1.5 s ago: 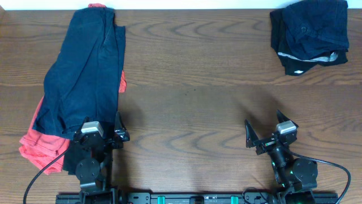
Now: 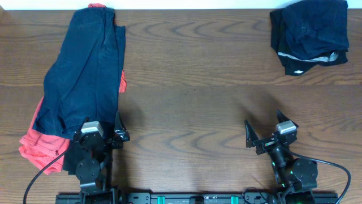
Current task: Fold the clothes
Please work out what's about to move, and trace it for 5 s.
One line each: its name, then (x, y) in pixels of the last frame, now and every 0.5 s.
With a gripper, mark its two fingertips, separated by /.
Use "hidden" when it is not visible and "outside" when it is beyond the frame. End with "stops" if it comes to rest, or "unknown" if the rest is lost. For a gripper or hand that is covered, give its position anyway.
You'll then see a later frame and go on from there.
robot's left gripper: (89, 117)/(118, 112) (89, 117)/(118, 112) (89, 117)/(118, 112) (91, 116)/(120, 112) (92, 109)/(121, 106) (90, 80)/(119, 75) (90, 47)/(118, 43) (91, 31)/(118, 29) (87, 29)/(112, 27) (104, 42)/(112, 42) (108, 42)/(109, 42)
robot's right gripper: (246, 120)/(275, 111) (247, 120)/(275, 111) (248, 119)/(277, 111) (256, 113)/(287, 107) (259, 102)/(292, 96) (236, 49)/(265, 36) (214, 38)/(234, 25) (230, 32)/(254, 25) (233, 36)/(255, 30) (232, 42)/(252, 37) (230, 42)/(251, 37)

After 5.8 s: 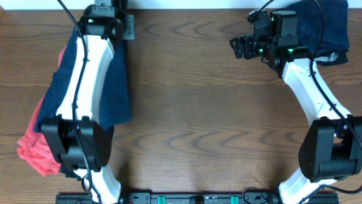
navy blue shorts: (92, 79) (120, 79) (172, 91) (198, 100) (201, 103) (201, 103) (201, 103) (201, 100) (213, 91) (226, 83) (226, 83)
robot's left gripper: (122, 25)/(123, 25) (165, 34)/(166, 34) (223, 36)/(223, 36) (216, 38)/(243, 44) (159, 43)/(186, 42) (139, 52)/(166, 48) (135, 58)/(161, 53) (135, 59)/(161, 54) (135, 59)/(162, 55) (136, 72)/(162, 67) (138, 87)/(160, 88)
robot's right gripper: (231, 42)/(251, 36) (233, 38)/(253, 35) (282, 29)/(305, 34) (285, 30)/(310, 35) (253, 42)/(278, 41) (205, 68)/(225, 57) (195, 80)/(214, 68) (197, 72)/(215, 65) (221, 55)/(241, 58) (233, 49)/(256, 54) (218, 36)/(242, 36)

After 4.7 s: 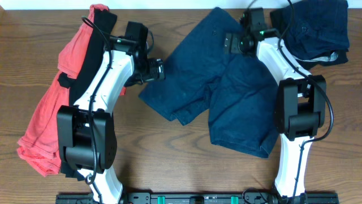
navy blue shorts: (226, 83) (226, 83) (226, 83) (225, 83) (224, 82) (223, 82) (223, 82) (223, 82) (223, 82) (223, 81) (213, 76)
robot's left gripper: (137, 80)/(161, 76) (139, 88)/(160, 93) (142, 84)/(159, 91) (142, 90)/(157, 96) (145, 85)/(148, 86) (133, 49)/(137, 49) (132, 81)/(143, 81) (136, 88)/(143, 88) (142, 89)/(144, 89) (142, 87)/(142, 87) (136, 56)/(136, 56)
robot's right gripper: (224, 44)/(247, 46) (218, 35)/(243, 34) stops

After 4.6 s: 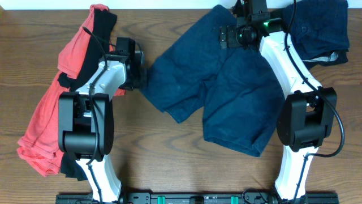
navy blue shorts: (223, 81) (210, 75) (198, 70) (198, 71) (198, 72) (199, 73) (199, 73) (198, 73) (193, 73) (190, 72) (188, 70)
robot's left gripper: (140, 80)/(141, 80) (134, 50)/(134, 50) (112, 22)/(113, 22) (111, 53)/(132, 49) (131, 83)/(156, 78) (171, 109)/(192, 121) (185, 127)/(201, 142) (190, 146)/(190, 146) (181, 143)/(182, 143) (166, 134)/(167, 134) (159, 123)/(160, 123)
robot's right gripper: (219, 38)/(242, 37) (219, 36)/(242, 35) (219, 36)/(242, 34) (226, 37)/(250, 37) (244, 46)/(271, 49) (265, 47)/(292, 54) (265, 47)/(292, 53) (265, 47)/(292, 53) (271, 60)/(296, 68) (269, 78)/(285, 83) (260, 80)/(274, 85)

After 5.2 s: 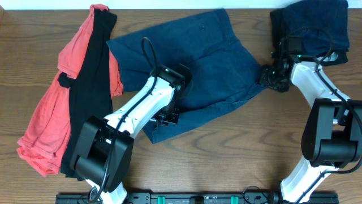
navy blue shorts: (188, 70) (187, 70) (187, 70) (191, 70) (198, 73) (207, 79) (203, 75) (201, 71) (201, 66) (202, 61) (205, 60)
robot's left gripper: (159, 123)/(160, 123) (157, 122)/(158, 122) (158, 120)/(158, 120) (150, 116)/(150, 116) (144, 113)/(144, 113) (148, 99)/(149, 99) (147, 78)/(147, 78) (144, 58)/(145, 58) (142, 46)/(143, 46) (142, 38)/(142, 38) (147, 35)/(148, 35)
robot's right gripper: (257, 81)/(269, 85) (256, 85)/(268, 91) (258, 87)/(260, 88) (263, 81)/(263, 81) (275, 91)/(275, 91) (285, 82)/(285, 82) (274, 56)/(274, 56) (265, 53)/(265, 53) (267, 48)/(267, 48) (272, 36)/(272, 36) (270, 34)/(270, 34)

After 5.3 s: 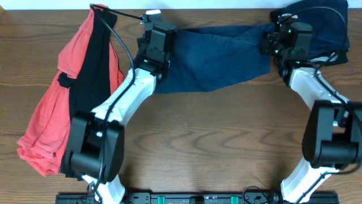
robot's left gripper: (152, 31)/(152, 31) (151, 40)/(151, 40) (133, 49)/(157, 45) (146, 54)/(170, 54) (149, 57)/(172, 57) (150, 59)/(172, 60) (148, 60)/(171, 60) (131, 63)/(155, 62) (149, 65)/(170, 69) (150, 75)/(171, 79) (142, 80)/(163, 85)
robot's right gripper: (266, 34)/(266, 34) (255, 34)/(259, 34) (245, 29)/(262, 29) (214, 41)/(231, 34) (203, 50)/(218, 43) (214, 40)/(235, 33) (233, 40)/(256, 37) (242, 24)/(269, 18) (236, 40)/(260, 33) (234, 40)/(258, 33) (234, 43)/(257, 36)

